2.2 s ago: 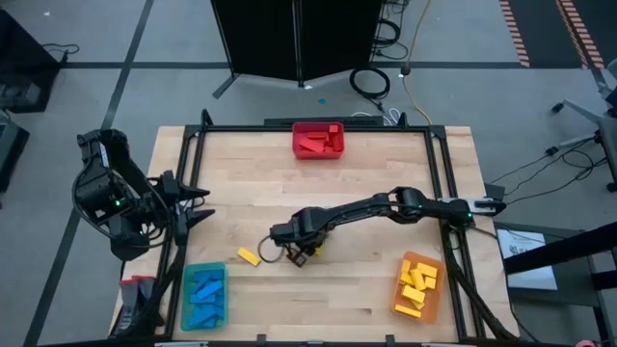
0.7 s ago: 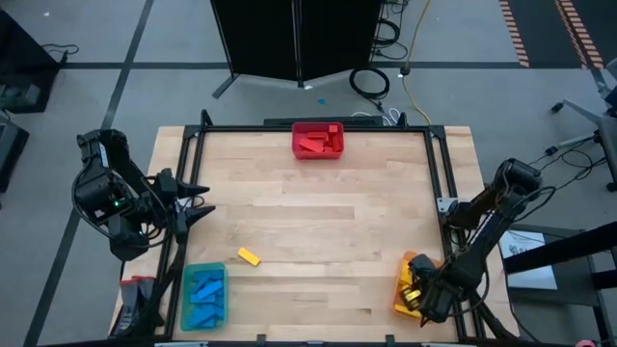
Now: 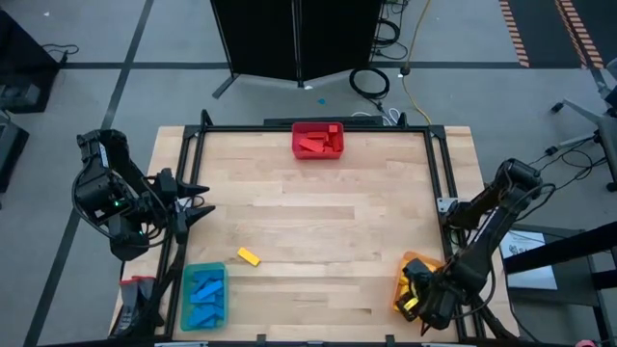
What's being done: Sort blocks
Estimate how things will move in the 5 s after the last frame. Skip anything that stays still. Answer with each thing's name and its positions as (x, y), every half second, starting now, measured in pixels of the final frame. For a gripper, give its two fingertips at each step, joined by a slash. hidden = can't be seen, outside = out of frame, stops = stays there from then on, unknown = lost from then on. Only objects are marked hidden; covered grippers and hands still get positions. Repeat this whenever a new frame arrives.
yellow block: (249, 256) (249, 256) (249, 256) (249, 256) hidden hidden hidden (249, 254) (254, 253) (280, 253) (342, 255)
robot's right gripper: (407, 305)/(419, 296) (326, 264)/(333, 255) (255, 266)/(256, 266) (249, 267)/(249, 267) (242, 264)/(242, 257) (242, 265)/(245, 248) (247, 265)/(251, 249) (256, 264)/(259, 253) (259, 264)/(261, 259) (275, 251)/(276, 245) (344, 256)/(345, 249)

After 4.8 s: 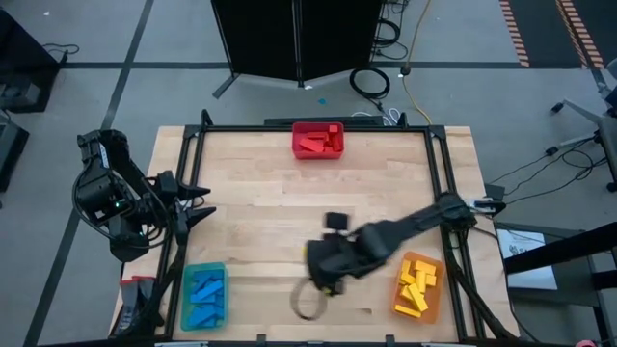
yellow block: (316, 253) (380, 259) (422, 273) (419, 276) (416, 279) stops
robot's left gripper: (212, 192)/(218, 209) (211, 187)/(218, 204) (211, 186)/(218, 203) (211, 185)/(218, 202) (212, 190)/(218, 207) (214, 194)/(219, 211) (142, 234)/(118, 259) (173, 225)/(153, 247) (179, 202)/(159, 219) (204, 228)/(189, 246) (223, 235)/(211, 251)
robot's right gripper: (315, 252)/(316, 245) (382, 264)/(385, 258) (429, 272)/(433, 267) (424, 285)/(429, 281) (415, 284)/(427, 270) (402, 280)/(407, 254) (446, 231)/(438, 197) (432, 251)/(419, 224) (453, 217)/(440, 193) (430, 242)/(416, 222) (411, 251)/(400, 232)

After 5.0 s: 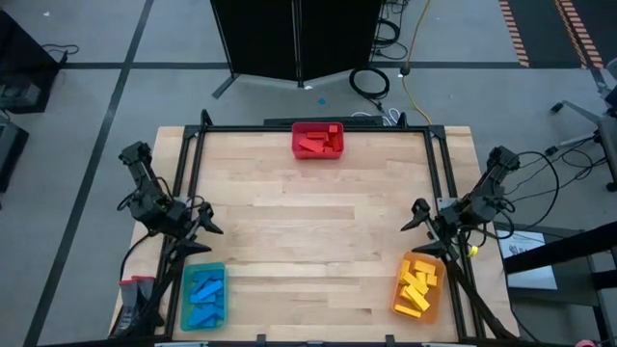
robot's left gripper: (223, 235)/(211, 251) (226, 211)/(219, 229) (235, 208)/(227, 224) (240, 212)/(231, 228) (242, 203)/(236, 219) (245, 193)/(243, 208) (242, 186)/(243, 201) stops
robot's right gripper: (411, 251)/(400, 232) (395, 213)/(396, 194) (391, 230)/(385, 212) stops

